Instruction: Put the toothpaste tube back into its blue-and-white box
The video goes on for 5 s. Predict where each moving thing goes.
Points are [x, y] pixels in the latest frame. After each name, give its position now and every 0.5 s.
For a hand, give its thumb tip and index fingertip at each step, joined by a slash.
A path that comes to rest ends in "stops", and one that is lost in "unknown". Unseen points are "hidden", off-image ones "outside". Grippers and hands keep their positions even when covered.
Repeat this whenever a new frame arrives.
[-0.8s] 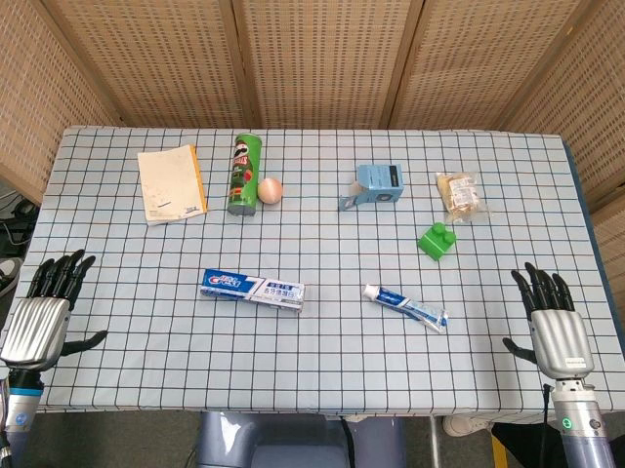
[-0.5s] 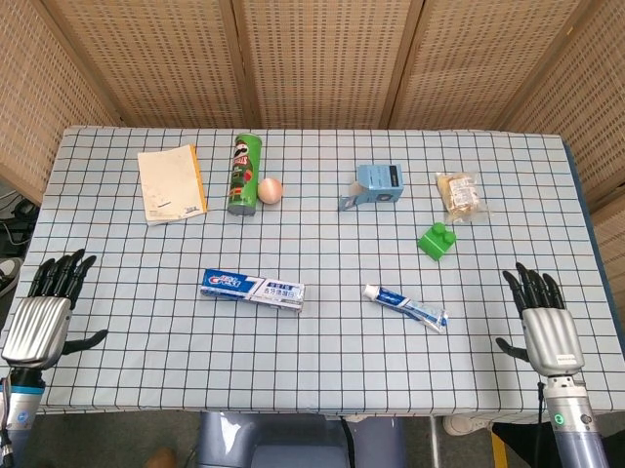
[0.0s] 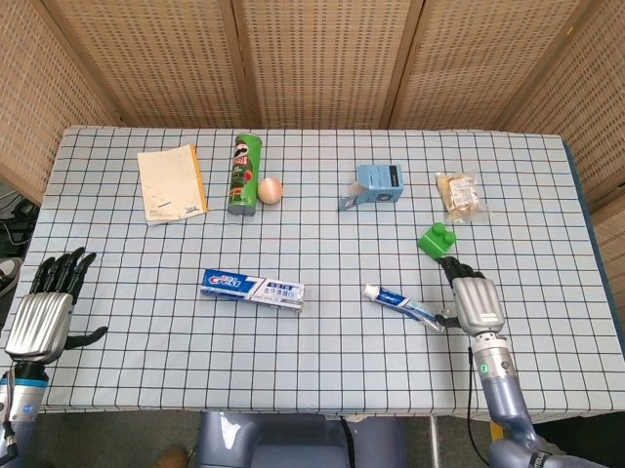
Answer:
toothpaste tube: [405, 306] [405, 306] [405, 306] [407, 304] [409, 301] [410, 297] [412, 291] [421, 288] [429, 287] [433, 283] [432, 267]
blue-and-white toothpaste box: [253, 291] [253, 291] [253, 291] [253, 291] [253, 291] [253, 291] [253, 291] [252, 292] [251, 294] [250, 286] [250, 270]
left robot hand: [107, 329]/[96, 254] [106, 328]/[94, 254] [106, 328]/[94, 254] [107, 328]/[95, 254] [109, 328]/[99, 254] [129, 322]/[129, 251] [185, 308]/[210, 250] [228, 312]/[255, 269] [238, 309]/[255, 276] [240, 299]/[248, 270] [243, 290]/[243, 256]
right robot hand: [436, 317]/[437, 259] [407, 322]/[407, 275] [406, 318]/[407, 283] [409, 317]/[412, 290] [413, 315]/[417, 295] [416, 310]/[419, 291] [425, 305]/[424, 287] [432, 303]/[431, 284] [440, 301]/[439, 283] [445, 297]/[443, 278] [449, 281]/[444, 261]

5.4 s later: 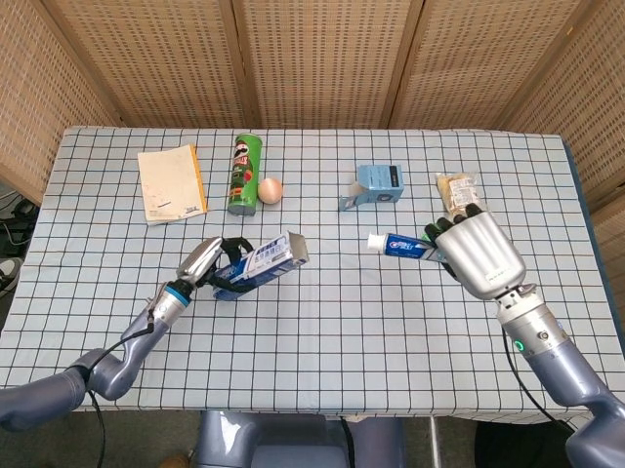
toothpaste tube: [420, 250] [408, 242] [394, 248] [387, 254] [381, 264] [361, 273] hidden hidden hidden hidden hidden
blue-and-white toothpaste box: [260, 266] [288, 268] [294, 264] [300, 267] [309, 274] [319, 282] [318, 275] [313, 264] [293, 270] [265, 285] [247, 297]
left robot hand: [253, 288]/[252, 252] [280, 290]/[282, 253] [286, 288]/[287, 248] [292, 289]/[293, 251] [300, 295]/[302, 258] [311, 303]/[312, 264] [308, 297]/[308, 257] [301, 289]/[300, 248] [281, 293]/[281, 254] [255, 302]/[256, 270] [239, 309]/[243, 276]
right robot hand: [442, 263]/[432, 242] [430, 254]/[416, 233] [417, 258]/[404, 238] [404, 266]/[391, 246] [377, 279]/[358, 255] [342, 293]/[315, 254] [381, 254]/[347, 192] [437, 202]/[399, 115] [485, 216]/[465, 136] [492, 262]/[475, 193] [492, 294]/[475, 231]

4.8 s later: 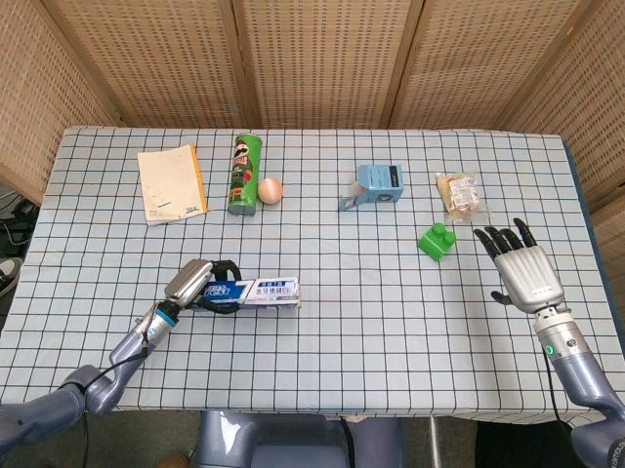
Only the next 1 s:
left robot hand: [238, 307]/[239, 279] [239, 313]/[249, 272] [213, 297]/[218, 229]

